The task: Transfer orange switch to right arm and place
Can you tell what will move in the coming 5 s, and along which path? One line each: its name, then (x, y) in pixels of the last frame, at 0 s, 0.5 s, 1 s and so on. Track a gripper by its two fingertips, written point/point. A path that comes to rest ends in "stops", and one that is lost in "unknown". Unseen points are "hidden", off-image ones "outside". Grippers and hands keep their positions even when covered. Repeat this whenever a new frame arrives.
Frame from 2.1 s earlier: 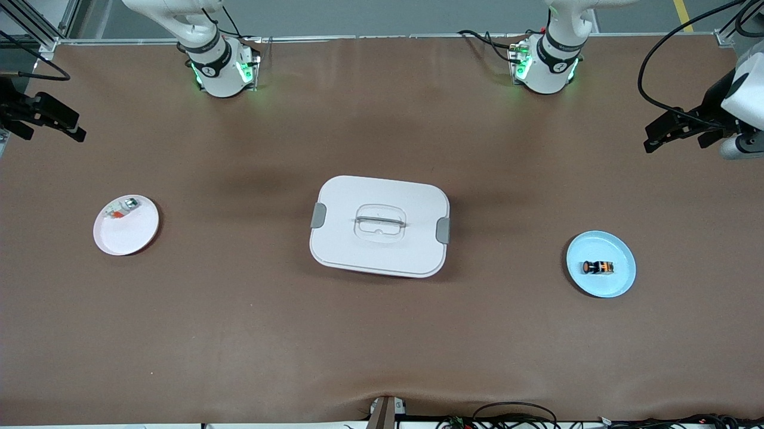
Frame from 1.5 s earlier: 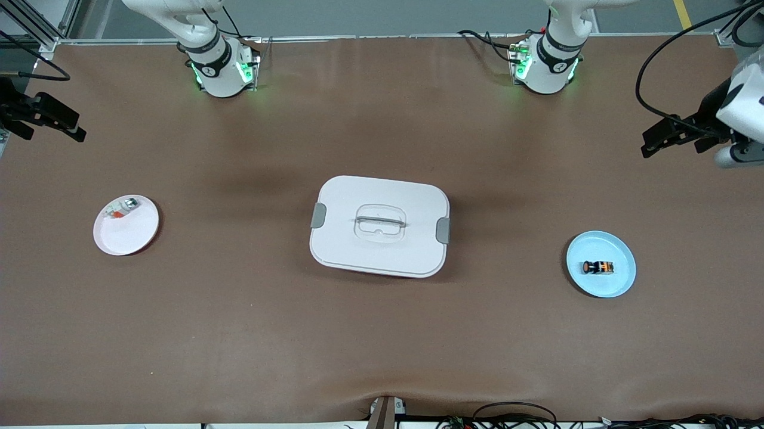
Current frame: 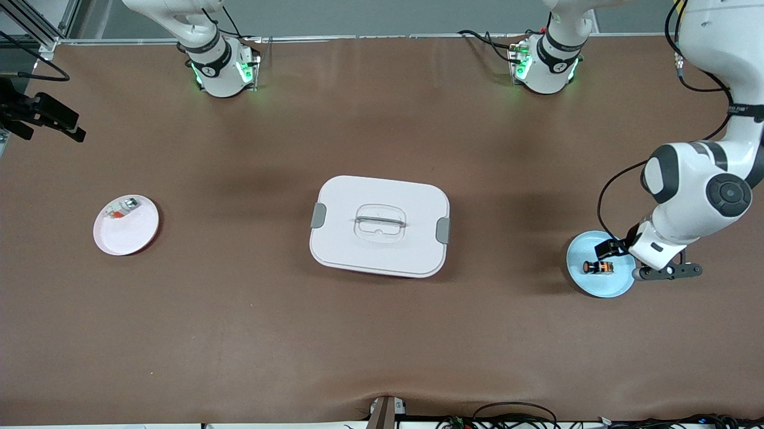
orange and black switch: (598, 267) (598, 267) (600, 268) (601, 269) (605, 267) (605, 255) (565, 239) (497, 218) (419, 188) (358, 163) (321, 154)
robot's left gripper: (601, 258)/(636, 255) (587, 269)/(620, 268) (587, 269)/(619, 268) (589, 270)/(612, 269) (600, 274)/(626, 274) (599, 260)/(626, 258) (562, 248)/(589, 241) (492, 228)/(514, 213) (411, 200)/(430, 179) (348, 182)/(363, 158) (312, 175)/(325, 149)
robot's right gripper: (33, 135)/(81, 137) (33, 135)/(81, 138) (33, 135)/(81, 138) (33, 135)/(81, 138) (32, 136)/(81, 138) (32, 136)/(81, 138) (31, 137)/(80, 139) (28, 136)/(76, 139) (24, 135)/(73, 138) (52, 143)/(102, 141) (128, 147)/(165, 136)

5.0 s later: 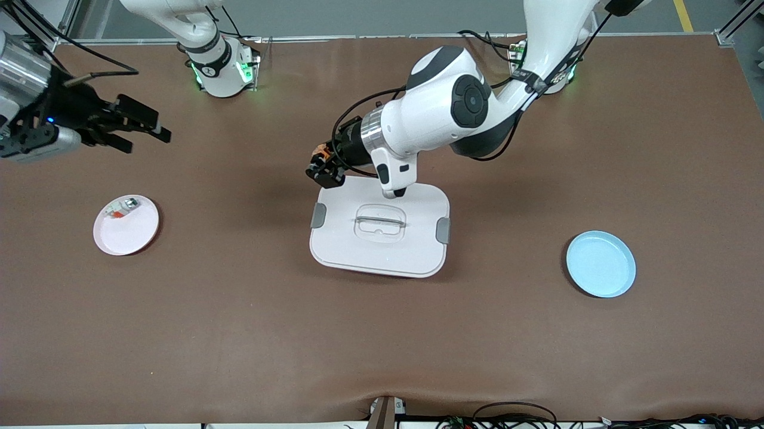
orange and black switch: (319, 154) (303, 154) (300, 156) (300, 155) (300, 155) (300, 155) (300, 157) (300, 167) (278, 179) (228, 190) (171, 200)
robot's left gripper: (311, 175)/(323, 149) (295, 178)/(305, 152) (294, 178)/(304, 152) (294, 178)/(304, 152) (293, 178)/(303, 152) (293, 178)/(303, 152) (294, 179)/(304, 153) (293, 182)/(305, 150) (320, 211)/(332, 175) (399, 251)/(419, 221) (530, 265)/(561, 240)
robot's right gripper: (134, 148)/(170, 138) (209, 144)/(237, 136) (256, 146)/(285, 139) (277, 153)/(305, 148) (285, 159)/(312, 156) (286, 162)/(314, 159) (302, 164)/(314, 162) (303, 164)/(315, 162) (283, 174)/(296, 168) (213, 198)/(225, 186) (155, 208)/(164, 194)

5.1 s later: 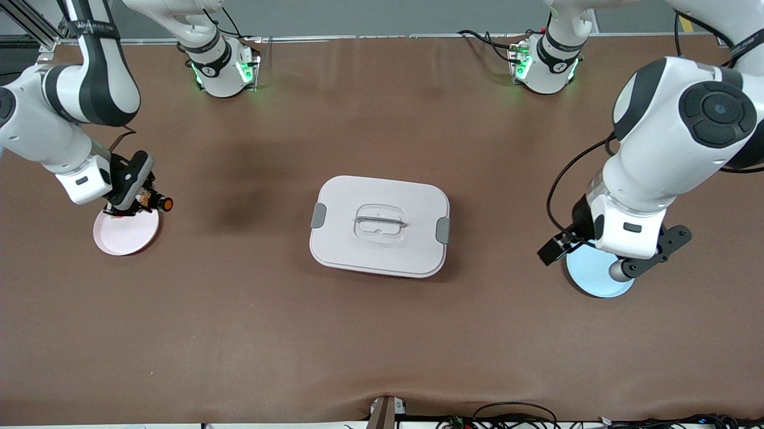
orange and black switch: (159, 203) (149, 212) (138, 221) (130, 229) (127, 232) stops
robot's left gripper: (544, 261)/(579, 238) (620, 233)/(668, 219) (661, 181)/(715, 175) (657, 146)/(710, 141) (654, 144)/(708, 139) (650, 143)/(702, 139) (650, 143)/(702, 139) (649, 143)/(701, 139) (650, 140)/(704, 140) (653, 140)/(707, 140) (660, 136)/(714, 135)
robot's right gripper: (149, 210)/(157, 196) (124, 224)/(130, 210) (126, 230)/(131, 217) (120, 237)/(125, 225) (117, 240)/(121, 228) (116, 244)/(121, 229) (101, 251)/(111, 220) (67, 244)/(85, 211) (59, 225)/(85, 195) (67, 208)/(104, 186) (86, 193)/(130, 186)

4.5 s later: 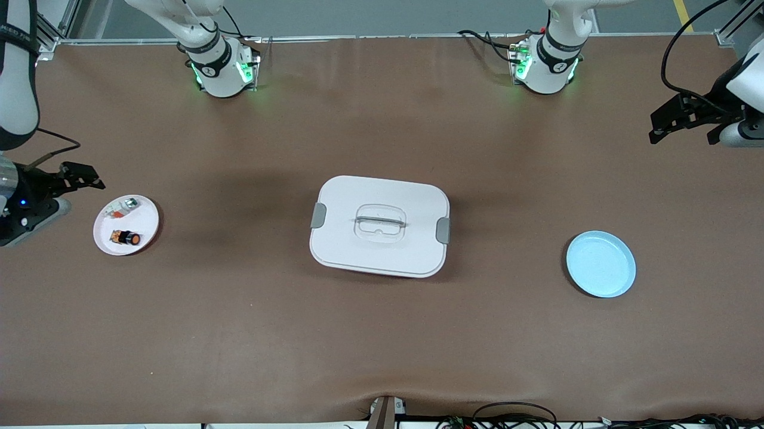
robot's right gripper: (65, 209)/(101, 186) (86, 194)/(131, 187) (51, 180)/(100, 177) (46, 170)/(94, 173) (52, 159)/(99, 161) (60, 146)/(105, 151) (59, 144)/(104, 150) (57, 139)/(102, 144) (59, 133)/(103, 139) (57, 134)/(102, 139) (54, 138)/(100, 143)

